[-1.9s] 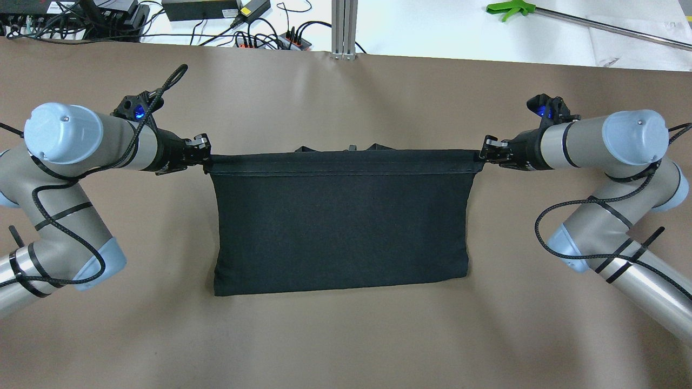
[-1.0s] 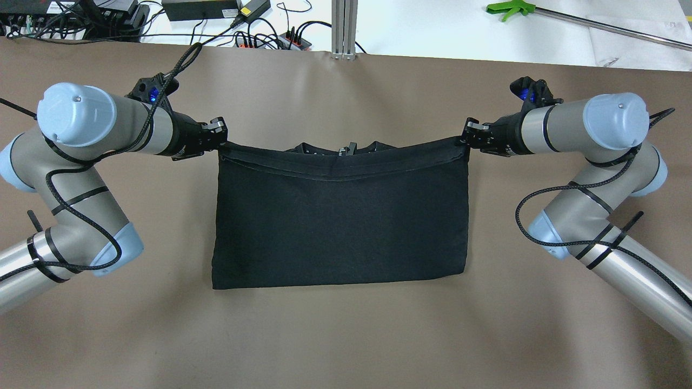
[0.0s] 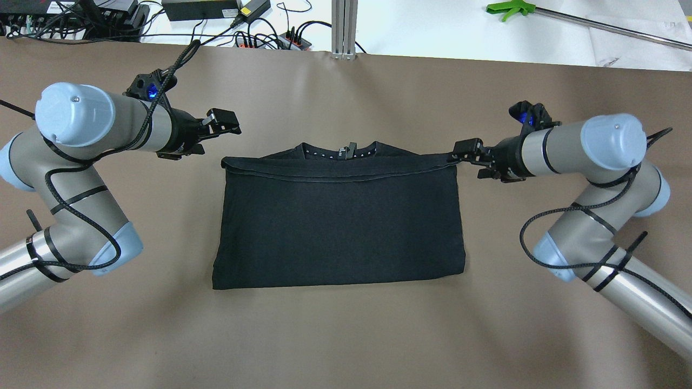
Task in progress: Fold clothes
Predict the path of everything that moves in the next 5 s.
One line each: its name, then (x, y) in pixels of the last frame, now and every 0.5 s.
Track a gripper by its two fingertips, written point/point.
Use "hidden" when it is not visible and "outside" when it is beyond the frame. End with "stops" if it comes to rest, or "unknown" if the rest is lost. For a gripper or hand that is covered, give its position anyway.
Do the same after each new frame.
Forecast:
black shirt: (341, 217) (341, 217) (341, 217) (341, 217) (341, 217) (339, 220) (334, 237) (334, 273) (336, 280) stops
robot's left gripper: (205, 149)/(238, 130) (201, 144)/(234, 125) (197, 145)/(230, 126) (196, 144)/(229, 125) (196, 144)/(229, 126) (196, 145)/(229, 126) (194, 141)/(227, 122) (187, 143)/(221, 125) (190, 147)/(223, 128) (200, 172)/(234, 156) (186, 232)/(220, 216)
robot's right gripper: (450, 159)/(478, 175) (445, 209)/(473, 226) (437, 239)/(466, 255) (446, 251)/(475, 267) (443, 260)/(463, 270) (446, 266)/(448, 267) (421, 306)/(422, 307) (389, 375)/(391, 376) (390, 378)/(410, 385) (414, 316)/(449, 333) (430, 273)/(463, 293)

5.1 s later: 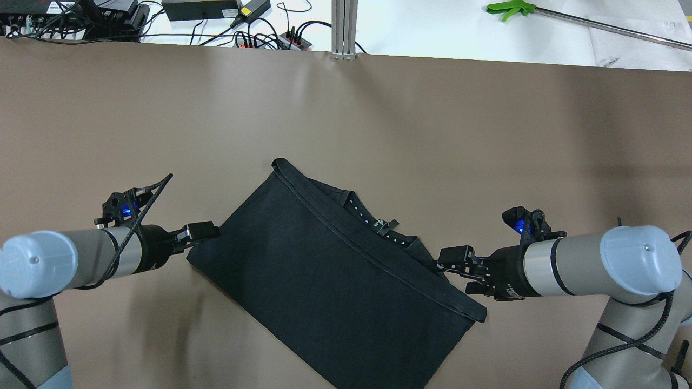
black shirt: (336, 281) (336, 281) (336, 281) (336, 281) (336, 281) (335, 282) (334, 277) (336, 267) (339, 247) (340, 229) (339, 226)
robot's left gripper: (185, 246)/(218, 231) (183, 265)/(216, 252) (181, 265)/(214, 253) (189, 261)/(222, 250) (202, 253)/(217, 247) (201, 254)/(202, 253) (206, 230)/(208, 229) (228, 184)/(230, 184) (271, 138)/(273, 137) (293, 111)/(294, 111) (289, 96)/(303, 89)
robot's right gripper: (432, 267)/(465, 288) (435, 261)/(466, 282) (435, 262)/(467, 283) (436, 262)/(468, 283) (436, 262)/(468, 283) (437, 262)/(469, 283) (438, 264)/(470, 285) (435, 263)/(467, 283) (439, 253)/(471, 272) (446, 251)/(478, 267) (447, 249)/(481, 262)

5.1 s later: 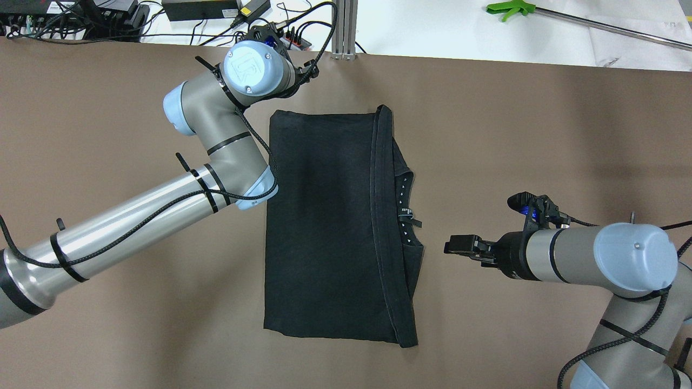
robot's left gripper: (286, 88)/(305, 79) (268, 78)/(302, 62) (253, 77)/(289, 61) (244, 77)/(280, 63) (236, 77)/(272, 63) stops
robot's right gripper: (446, 248)/(480, 261) (428, 224)/(467, 234) (406, 211)/(446, 208) (382, 198)/(419, 192) (370, 206)/(406, 200) (368, 213)/(402, 206) (376, 212)/(398, 207) (382, 208)/(396, 205) (399, 200)/(412, 196) (440, 189)/(454, 184) (434, 184)/(451, 180)

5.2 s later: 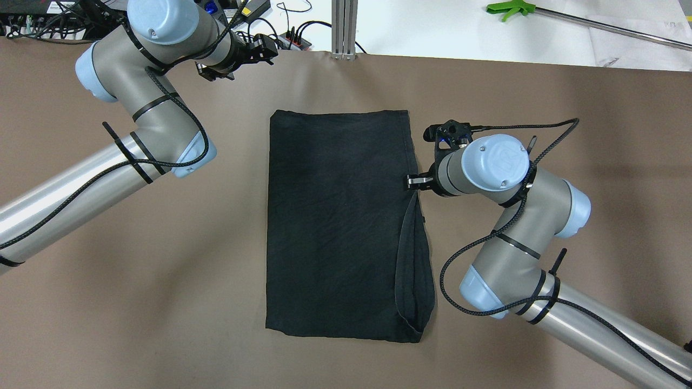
robot's right gripper: (413, 186)/(439, 184) (391, 205)/(427, 205) (397, 209)/(432, 209) (410, 217)/(446, 217) (432, 230)/(470, 230) (397, 222)/(435, 224) (366, 240)/(403, 246) (365, 253)/(400, 259) (385, 256)/(419, 262) (402, 261)/(435, 268) (401, 256)/(434, 264)

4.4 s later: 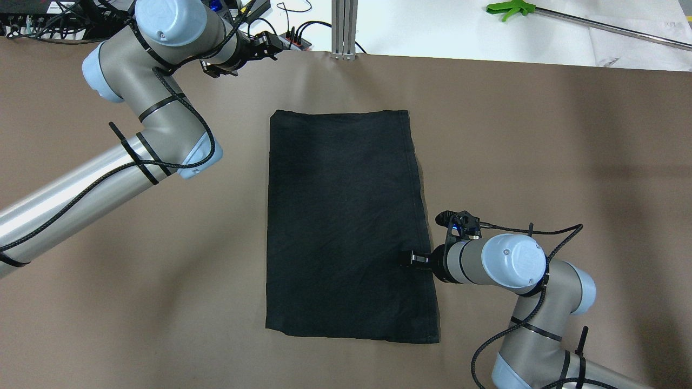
robot's left gripper: (238, 71)/(274, 57) (239, 72)/(275, 58) (237, 73)/(273, 59) (236, 74)/(272, 60) (235, 74)/(271, 60) (238, 77)/(274, 63) (238, 76)/(274, 63) (240, 75)/(276, 61) (246, 115)/(281, 94) (265, 209)/(299, 187) (258, 282)/(290, 262)
robot's right gripper: (402, 262)/(435, 268) (400, 255)/(434, 264) (400, 256)/(432, 272) (395, 276)/(427, 293) (386, 298)/(418, 313) (381, 309)/(412, 323) (373, 315)/(388, 321) (372, 316)/(374, 317) (370, 314)/(372, 315) (369, 312)/(371, 313) (368, 306)/(370, 307)

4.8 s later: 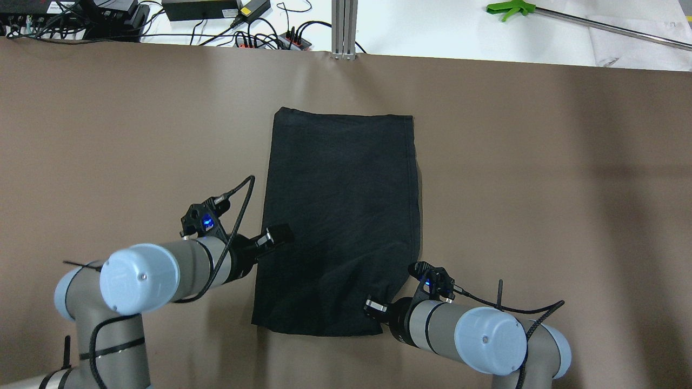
black shirt: (338, 223) (338, 222) (338, 222) (338, 222) (338, 221) (342, 243) (346, 266) (346, 265) (345, 237) (342, 221) (339, 207)
robot's left gripper: (259, 256)/(291, 235) (257, 302)/(289, 283) (247, 318)/(278, 300) (248, 325)/(279, 308) (264, 317)/(273, 313) (265, 321)/(267, 320) (278, 335)/(280, 334) (280, 327)/(282, 326) (280, 247)/(282, 246) (292, 177)/(294, 176) (277, 159)/(279, 158)
robot's right gripper: (367, 310)/(369, 311) (369, 304)/(371, 306) (370, 304)/(371, 305) (370, 304)/(371, 305) (369, 304)/(371, 305) (369, 308)/(371, 309) (377, 350)/(379, 351) (382, 348)/(384, 349) (391, 275)/(393, 276) (391, 226)/(392, 227) (387, 202)/(388, 203)

